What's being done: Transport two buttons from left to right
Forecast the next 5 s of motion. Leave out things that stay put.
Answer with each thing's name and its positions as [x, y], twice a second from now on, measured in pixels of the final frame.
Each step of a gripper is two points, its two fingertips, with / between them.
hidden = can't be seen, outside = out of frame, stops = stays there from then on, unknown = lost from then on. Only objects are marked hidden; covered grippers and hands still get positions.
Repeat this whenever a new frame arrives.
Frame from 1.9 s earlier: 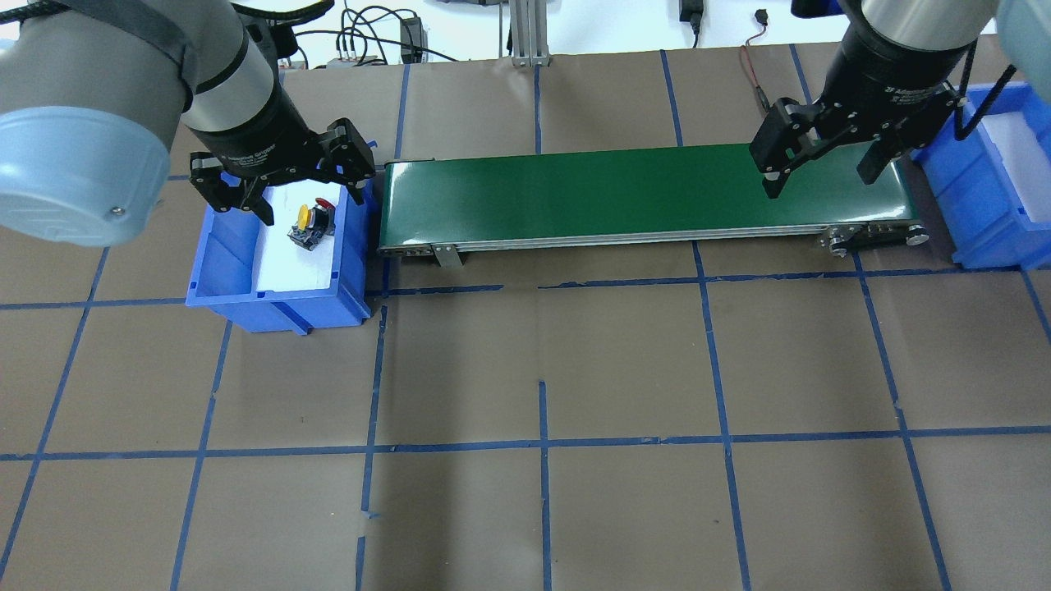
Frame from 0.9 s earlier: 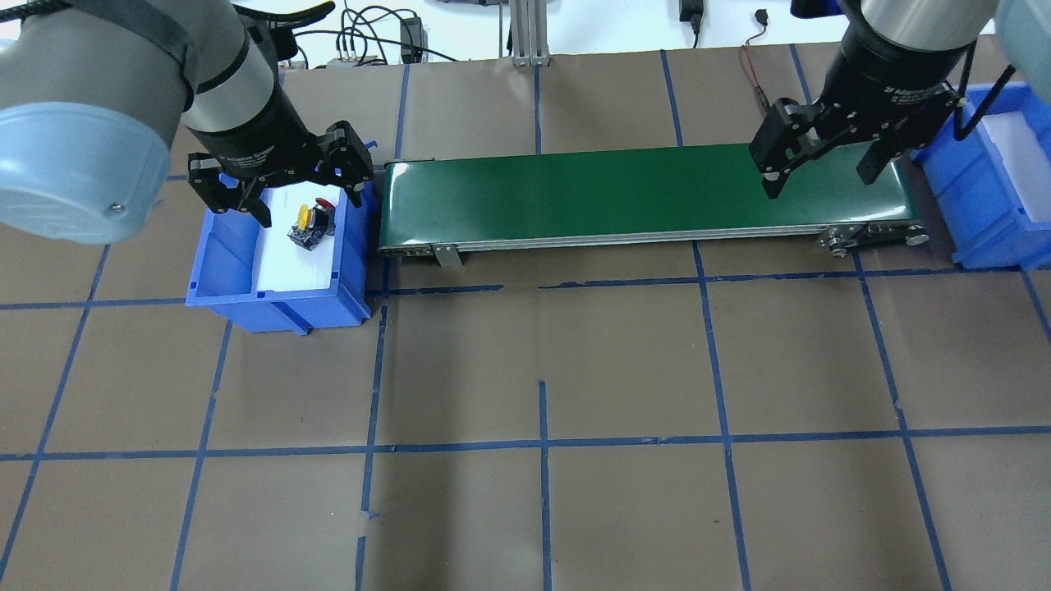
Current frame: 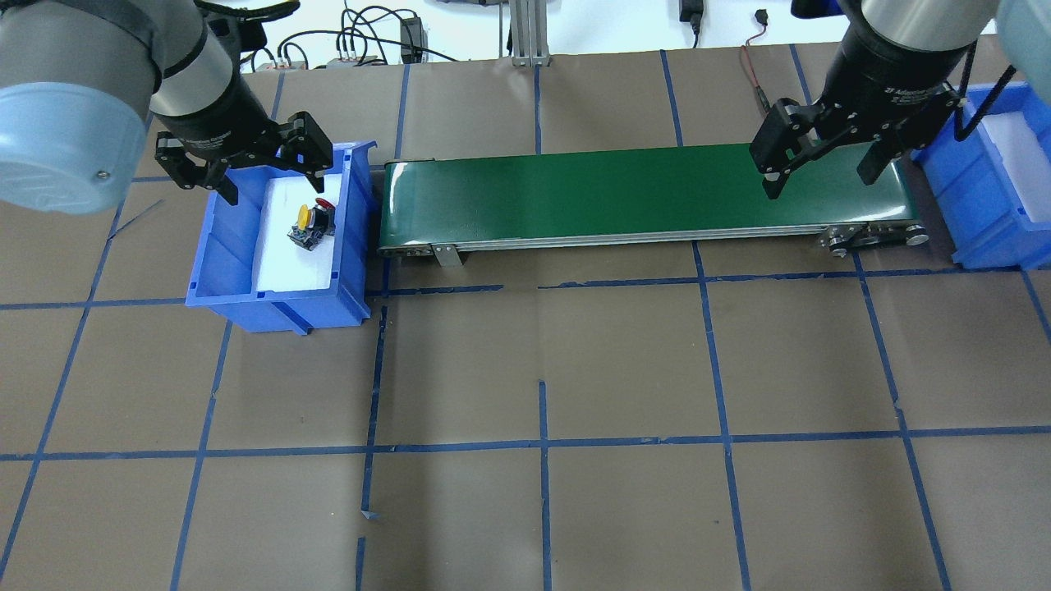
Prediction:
robot's left gripper: [241, 197]/[319, 186] [233, 170]/[306, 162] [237, 162]/[302, 173] [247, 170]/[296, 201] [262, 167]/[299, 207] [270, 171]/[301, 213] [258, 186]/[286, 229] [270, 187]/[297, 229] [275, 186]/[303, 228] [289, 183]/[316, 224] [291, 183]/[317, 223]

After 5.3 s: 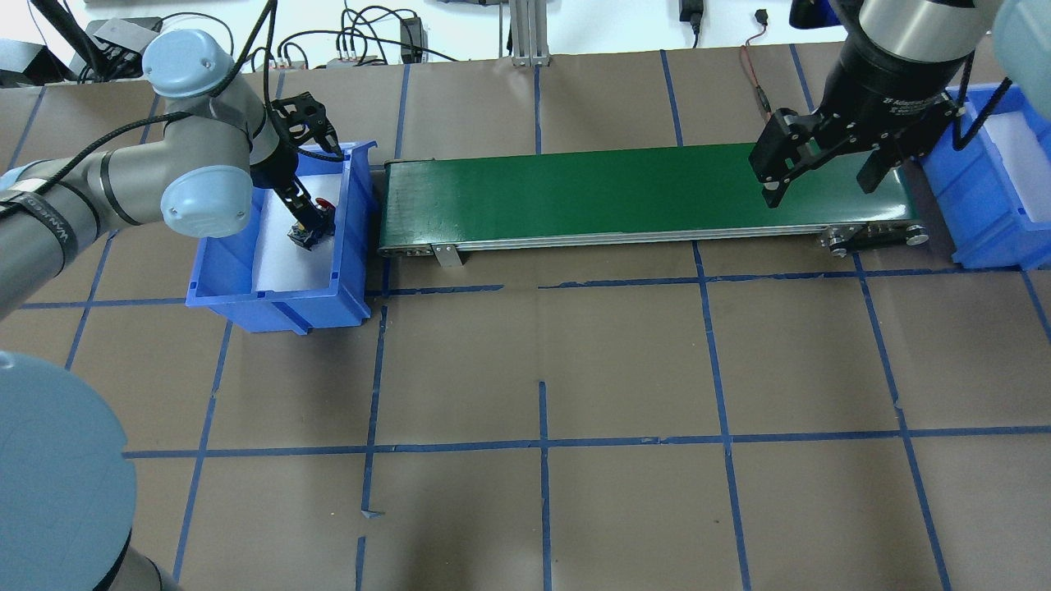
yellow push button: [315, 218] [315, 218] [315, 218] [309, 210] [299, 199] [285, 186] [287, 176] [341, 179] [392, 190] [420, 196] [424, 203]
robot's left gripper: [291, 184]/[317, 223] [293, 185]/[319, 225] [296, 191]/[319, 226] [300, 201]/[321, 231] [292, 198]/[306, 216] [246, 179]/[262, 199] [245, 170]/[267, 188] [315, 182]/[341, 195] [369, 195]/[395, 202] [401, 197]/[426, 202] [380, 176]/[428, 187]

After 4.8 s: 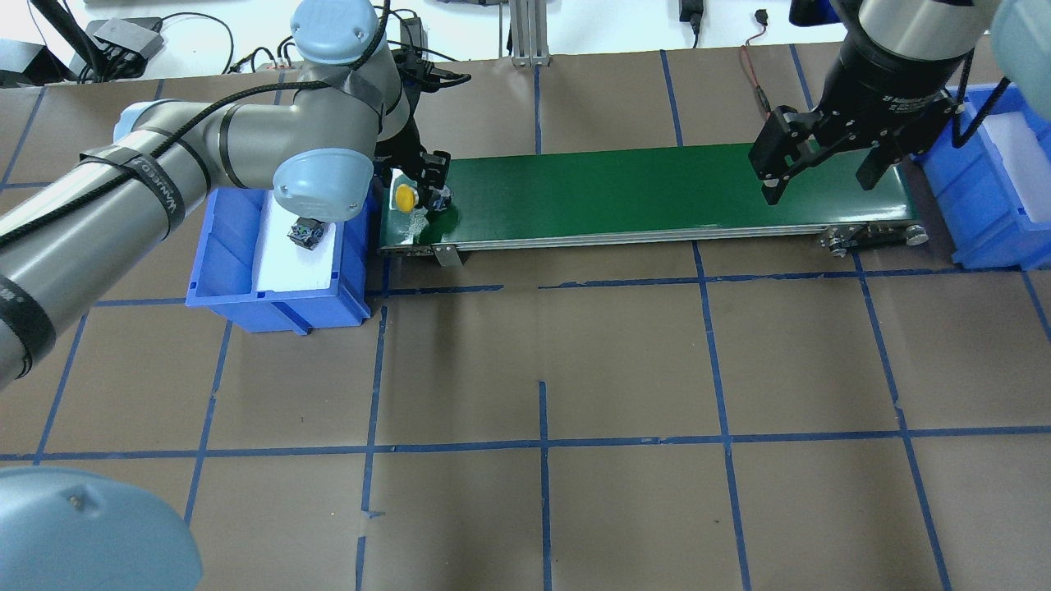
yellow push button: [422, 199] [428, 213] [436, 214] [445, 214] [454, 213] [463, 212] [471, 212] [480, 212] [490, 212] [499, 211] [508, 210]
robot's left gripper: [391, 182]/[428, 190] [365, 165]/[426, 178] [306, 167]/[372, 180] [251, 170]/[325, 179] [223, 180]/[303, 187] [223, 192]/[303, 196] [230, 198]/[307, 202] stops

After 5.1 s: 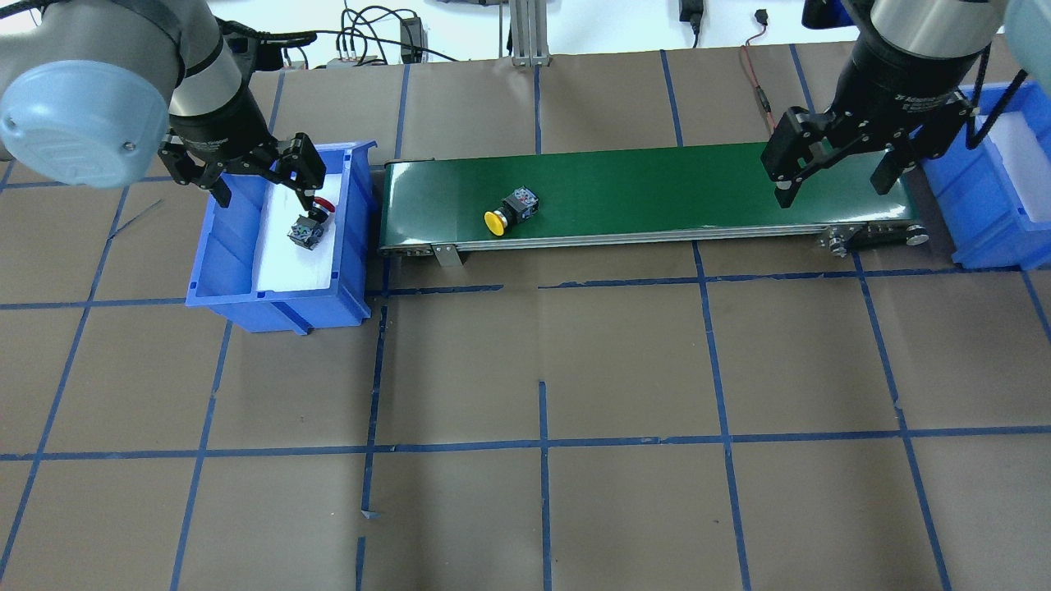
yellow push button: [511, 210] [519, 210] [528, 210] [537, 209] [545, 209] [554, 209] [563, 208] [571, 207] [581, 207] [590, 207] [599, 206]
robot's right gripper: [784, 201]/[874, 190] [781, 191]/[872, 183] [775, 181]/[867, 178] [769, 175]/[862, 184] [750, 172]/[838, 188] [733, 168]/[812, 199] [715, 162]/[788, 197] [706, 162]/[777, 198] [671, 152]/[732, 190] [632, 115]/[686, 152] [623, 122]/[671, 158]

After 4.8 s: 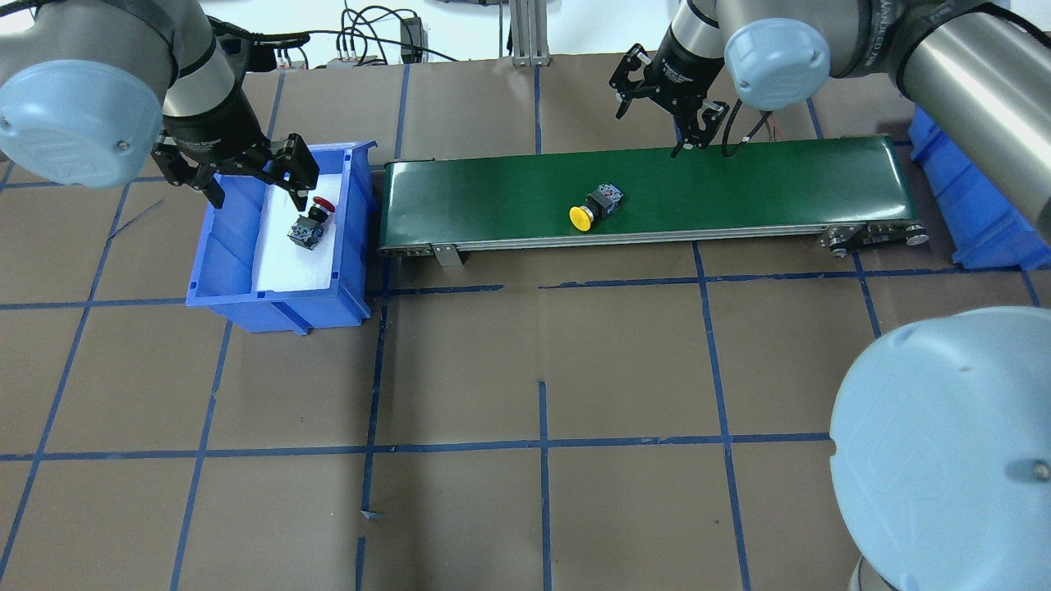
yellow push button: [596, 207] [606, 205] [616, 205] [624, 205] [633, 205] [662, 197] [714, 183] [856, 160] [982, 166] hidden hidden
robot's left gripper: [225, 202]/[300, 205] [213, 201]/[290, 202] [215, 202]/[291, 203] [213, 201]/[290, 201] [205, 187]/[281, 192] [202, 180]/[278, 186] [209, 175]/[276, 185] [230, 177]/[287, 194] [255, 176]/[301, 201] [282, 176]/[323, 201] [289, 183]/[329, 207]
robot's right gripper: [625, 117]/[674, 153] [611, 136]/[658, 171] [606, 163]/[653, 196] [613, 176]/[660, 208] [617, 184]/[661, 214] [636, 197]/[664, 213] [689, 183]/[714, 193] [833, 148]/[861, 151] [1004, 162]/[1036, 160] outside outside

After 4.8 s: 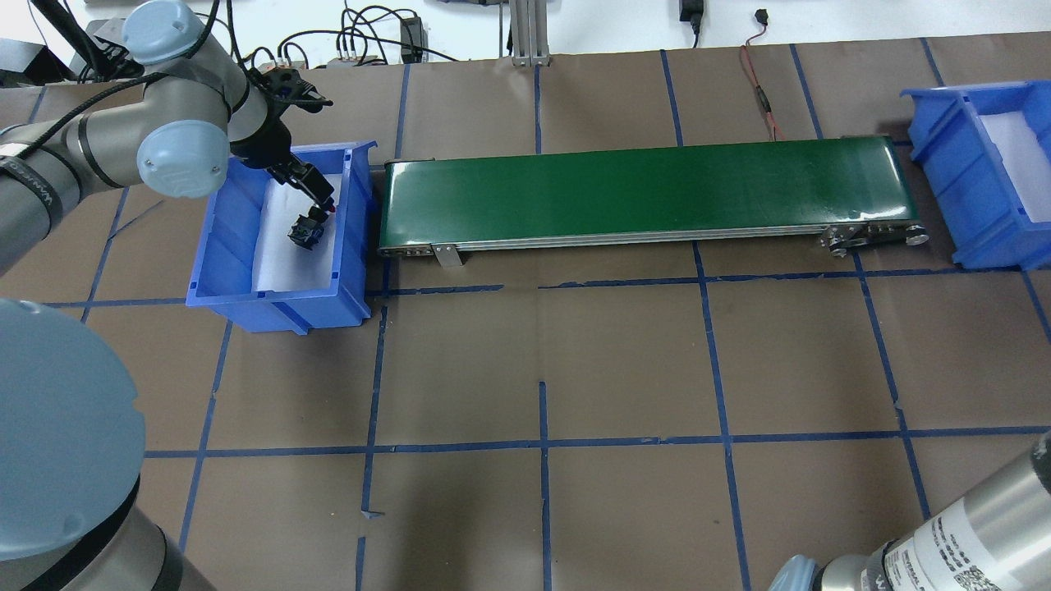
red push button: [310, 223] [310, 223] [310, 223] [310, 223] [310, 223] [307, 220] [296, 207] [279, 188] [285, 175] [311, 170] [335, 171]
robot's left gripper: [286, 180]/[327, 203] [293, 189]/[332, 212] [296, 193]/[333, 215] [296, 201]/[329, 220] [289, 208]/[320, 225] [293, 209]/[320, 224] [292, 199]/[310, 209] [273, 180]/[293, 190] [269, 161]/[293, 169] [299, 160]/[326, 164] [335, 164]/[362, 166]
robot's right gripper: outside outside outside outside [1046, 196]/outside [1031, 198]/outside [1026, 200]/outside [1025, 201]/outside [1023, 199]/outside [1043, 165]/outside [1023, 85]/outside

